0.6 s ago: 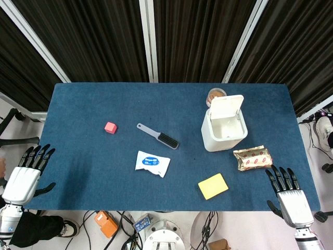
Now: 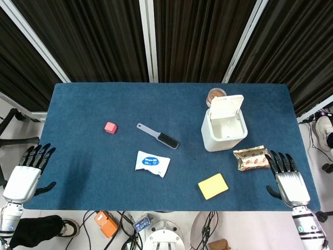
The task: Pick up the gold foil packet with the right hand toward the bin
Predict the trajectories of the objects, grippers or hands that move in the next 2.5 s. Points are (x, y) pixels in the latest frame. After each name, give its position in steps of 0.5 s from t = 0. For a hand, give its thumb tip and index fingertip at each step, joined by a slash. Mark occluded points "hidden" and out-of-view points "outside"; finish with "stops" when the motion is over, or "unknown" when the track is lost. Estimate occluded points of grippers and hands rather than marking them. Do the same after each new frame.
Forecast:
gold foil packet: (253, 158) (253, 158) (261, 158) (266, 142) (229, 118) (220, 117)
right hand: (267, 186)/(266, 155) (254, 171)/(250, 144) (264, 167)/(264, 148) (268, 153)/(272, 135) (231, 129)/(237, 110) (223, 124)/(228, 107)

